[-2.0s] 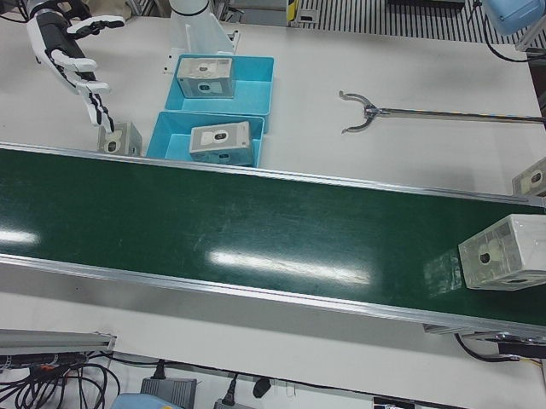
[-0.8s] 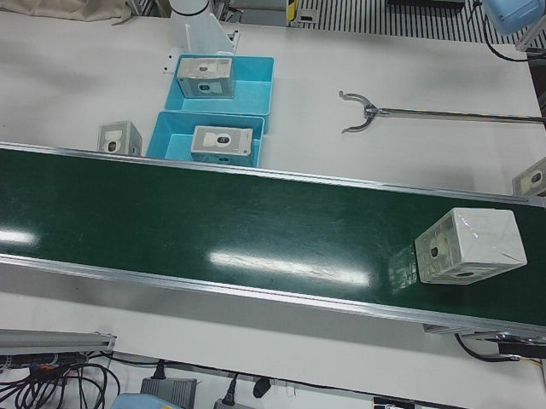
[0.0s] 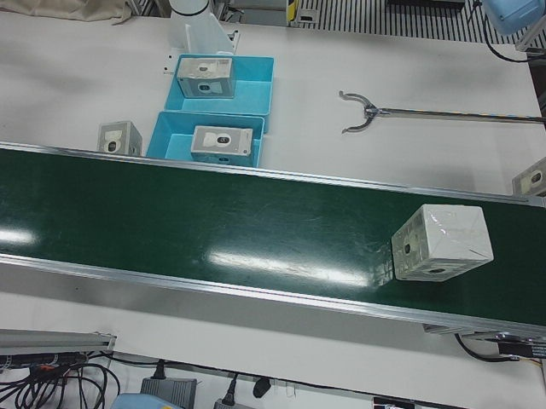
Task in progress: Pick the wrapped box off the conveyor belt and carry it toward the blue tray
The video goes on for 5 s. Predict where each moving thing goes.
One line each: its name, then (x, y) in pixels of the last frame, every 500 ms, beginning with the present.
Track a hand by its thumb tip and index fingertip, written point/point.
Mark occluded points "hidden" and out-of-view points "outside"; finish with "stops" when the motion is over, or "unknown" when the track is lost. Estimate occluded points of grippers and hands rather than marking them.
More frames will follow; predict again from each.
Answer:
large wrapped white box: (441, 243) (415, 240) (389, 237) (368, 234) (348, 231) (327, 229) (298, 226) (279, 224) (257, 221) (233, 219) (210, 216)

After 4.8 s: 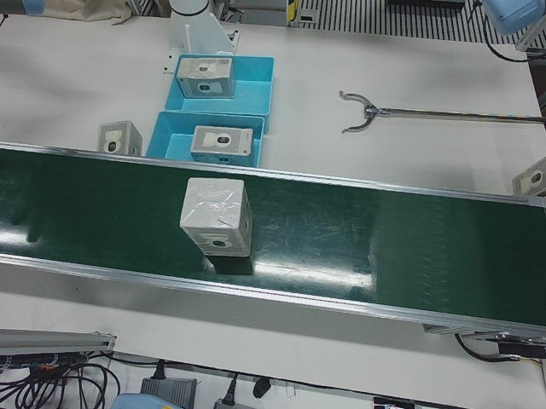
large wrapped white box: (217, 217) (196, 215) (177, 213) (159, 211) (138, 208) (118, 206) (100, 203) (80, 201) (60, 198) (43, 196) (27, 193)

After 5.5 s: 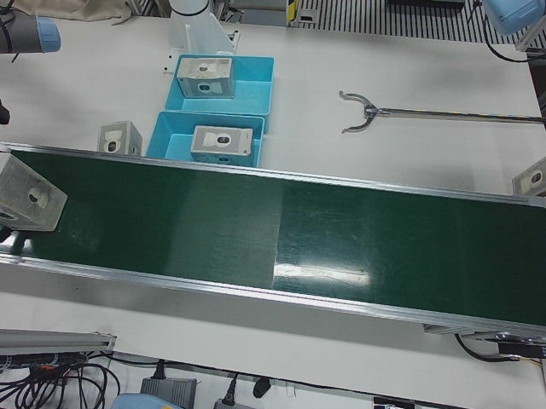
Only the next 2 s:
large wrapped white box: (10, 191) (20, 166) (29, 142) (63, 108) (114, 67)
five-fingered robot hand: (8, 148)/(2, 228) (17, 131)/(6, 201) (27, 114)/(9, 173) (61, 80)/(44, 124) (114, 35)/(100, 59)

